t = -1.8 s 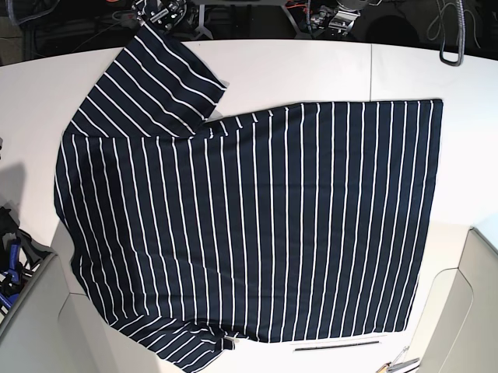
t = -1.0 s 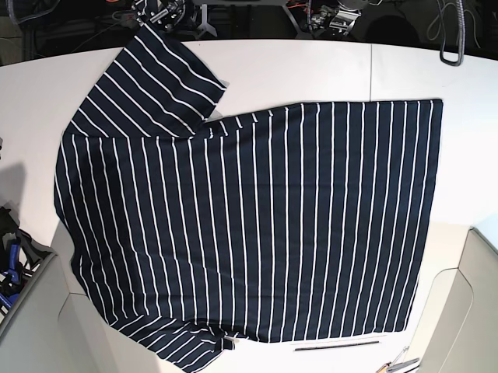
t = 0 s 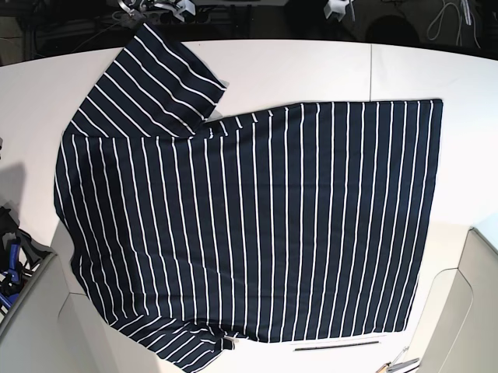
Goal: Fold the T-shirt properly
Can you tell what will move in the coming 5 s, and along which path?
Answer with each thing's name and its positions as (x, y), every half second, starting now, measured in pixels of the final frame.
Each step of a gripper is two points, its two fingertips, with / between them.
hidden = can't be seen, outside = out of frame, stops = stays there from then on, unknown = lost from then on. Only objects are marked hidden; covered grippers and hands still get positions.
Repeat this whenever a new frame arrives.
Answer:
robot's left gripper: outside outside outside (427, 10)/(423, 9) (445, 57)/(420, 49) (457, 97)/(428, 92) (452, 109)/(431, 113) (444, 110)/(422, 113) (436, 111)/(414, 114) (421, 108)/(419, 108) (430, 114)/(428, 114)
robot's right gripper: outside outside outside (144, 64)/(123, 75) (104, 84)/(79, 89) (104, 79)/(82, 80) (116, 75)/(95, 76) (137, 74)/(116, 74) (138, 75)/(118, 75) (133, 71)/(125, 71) (126, 69)/(126, 69)

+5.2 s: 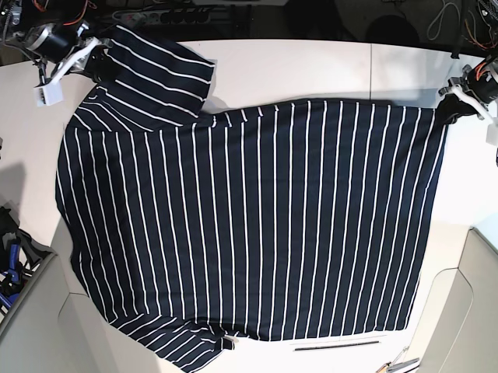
navy white-striped T-shirt: (240, 210) (241, 212) (241, 235) (241, 244) (241, 249) (241, 254) stops
robot's left gripper: (438, 120)/(437, 120) (443, 136)/(441, 136) (440, 169)/(439, 169) (447, 206)/(445, 207) (441, 217)/(439, 217) (436, 209)/(434, 210) (437, 220)/(434, 221) (441, 210)/(427, 216) (458, 197)/(445, 204) (443, 185)/(424, 196) (441, 181)/(424, 193)
robot's right gripper: (112, 77)/(112, 77) (93, 104)/(92, 105) (83, 172)/(83, 172) (81, 228)/(80, 228) (106, 247)/(105, 247) (106, 235)/(105, 235) (105, 259)/(105, 259) (115, 252)/(98, 246) (57, 237)/(43, 226) (60, 192)/(48, 181) (92, 200)/(80, 190)

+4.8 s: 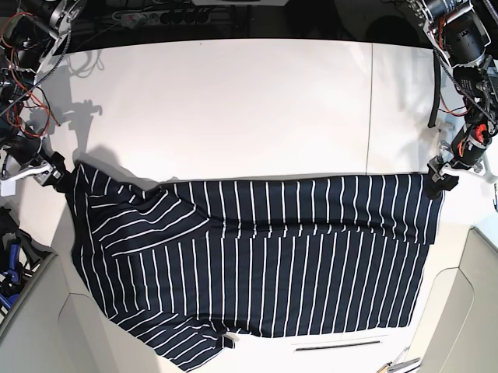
navy white-striped T-shirt: (241, 256) (241, 256) (241, 256) (240, 253) (237, 246) (235, 243) (236, 242) (237, 240) (247, 226) (250, 206) (247, 184)
robot's left gripper: (442, 181)/(425, 193) (437, 181)/(421, 193) (424, 184)/(423, 184) (436, 175)/(436, 175) (447, 176)/(441, 178) (450, 178)/(430, 188) (434, 185)/(428, 189) (437, 188)/(436, 189) (456, 166)/(455, 166) (458, 136)/(457, 136) (453, 112)/(451, 112)
robot's right gripper: (72, 193)/(61, 183) (101, 201)/(89, 191) (99, 190)/(98, 190) (98, 187)/(98, 187) (92, 157)/(91, 157) (92, 158)/(91, 158) (91, 159)/(91, 159) (92, 156)/(92, 155) (90, 149)/(89, 149) (93, 122)/(93, 121) (84, 96)/(84, 96)

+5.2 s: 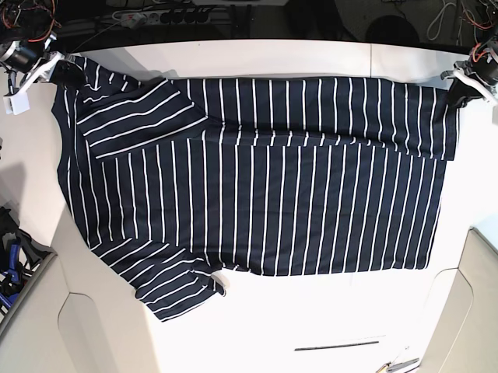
navy white-striped T-shirt: (244, 177) (242, 173) (242, 173) (242, 173) (242, 173) (242, 173) (242, 173) (242, 173) (242, 173) (242, 173) (240, 154)
robot's left gripper: (448, 107)/(446, 107) (438, 100)/(435, 100) (481, 115)/(468, 116) outside/(482, 167) (465, 201)/(443, 203) (449, 216)/(429, 223) (439, 223)/(419, 231) (426, 226)/(406, 234) (415, 228)/(414, 228) (422, 241)/(421, 241) (438, 222)/(437, 222)
robot's right gripper: (79, 88)/(78, 88) (79, 84)/(70, 84) (32, 131)/(15, 127) (19, 210)/(5, 201) (64, 240)/(49, 231) (68, 229)/(54, 219) (96, 236)/(83, 226) (105, 237)/(91, 227) (103, 225)/(102, 225) (96, 222)/(95, 222) (69, 213)/(68, 213)

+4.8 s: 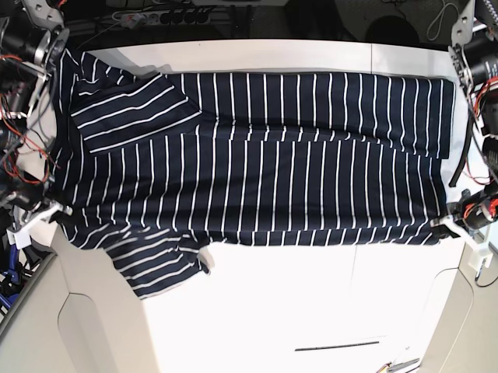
navy white-striped T-shirt: (242, 161) (237, 143) (236, 135) (236, 135) (236, 135) (236, 135) (239, 131) (243, 121) (246, 110) stops
robot's left gripper: (434, 235)/(434, 235) (438, 195)/(438, 195) (437, 173)/(436, 173) (436, 164)/(435, 164) (422, 161)/(421, 160) (419, 160)/(418, 159) (422, 164)/(421, 164) (454, 163)/(453, 163) (452, 130)/(451, 130) (445, 124)/(430, 118) (490, 133)/(467, 130)
robot's right gripper: (75, 224)/(75, 223) (62, 184)/(61, 184) (60, 160)/(58, 160) (40, 195)/(27, 189) (86, 227)/(72, 221) (139, 224)/(125, 220) (127, 232)/(127, 232) (77, 190)/(76, 190) (78, 141)/(77, 141) (89, 125)/(73, 123) (42, 135)/(28, 130)

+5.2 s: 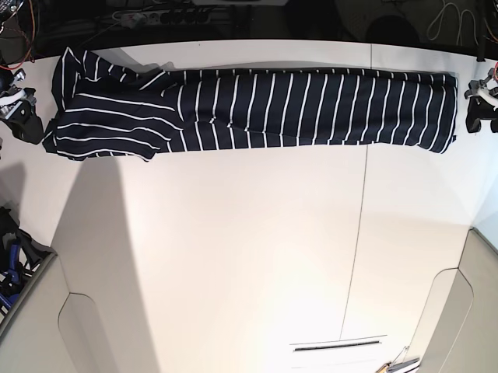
navy white-striped T-shirt: (246, 109) (246, 109) (246, 109) (246, 109) (248, 111) (256, 119) (244, 122) (211, 117) (201, 113) stops
robot's left gripper: (489, 132)/(465, 130) (482, 121)/(459, 124) (459, 118)/(437, 123) (437, 111)/(417, 111) (435, 121)/(432, 121) (448, 151)/(445, 150) (418, 166)/(415, 163) (309, 136)/(306, 133) (260, 126)/(237, 98) (229, 119)/(207, 90) (233, 118)/(210, 90)
robot's right gripper: (39, 142)/(34, 141) (96, 134)/(96, 134) (111, 125)/(111, 125) (111, 125)/(111, 125) (112, 125)/(112, 125) (82, 136)/(73, 134) (77, 137)/(69, 135) (78, 136)/(69, 133) (70, 132)/(53, 127) (76, 122)/(61, 116) (99, 119)/(85, 113)

